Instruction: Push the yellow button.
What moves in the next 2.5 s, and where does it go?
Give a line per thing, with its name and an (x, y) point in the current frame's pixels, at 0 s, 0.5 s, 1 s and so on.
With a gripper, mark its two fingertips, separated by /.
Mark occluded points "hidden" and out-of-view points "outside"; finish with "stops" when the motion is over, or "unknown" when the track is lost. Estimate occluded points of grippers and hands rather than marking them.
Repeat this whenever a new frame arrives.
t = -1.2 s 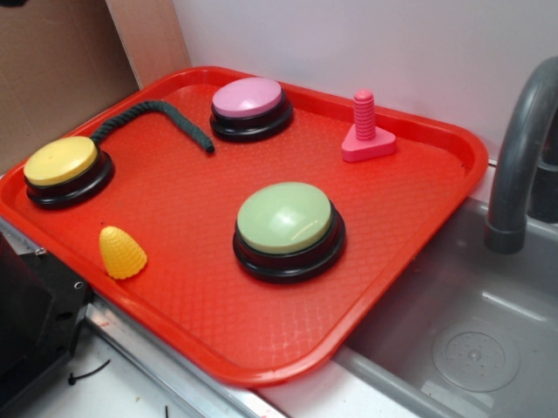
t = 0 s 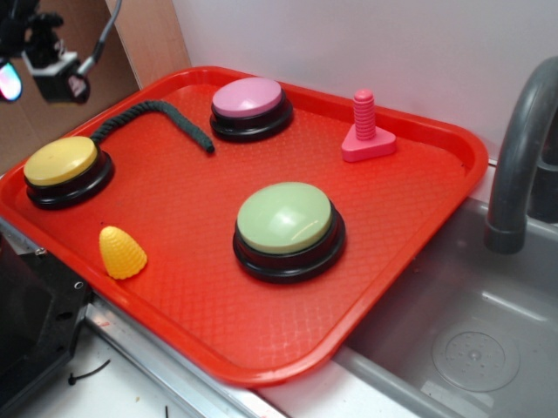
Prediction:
robot's right gripper: (14, 97)/(71, 99) (25, 139)/(79, 145) (55, 146)/(106, 156) (45, 142)/(94, 147) (37, 109)/(88, 117) (16, 82)/(73, 92)

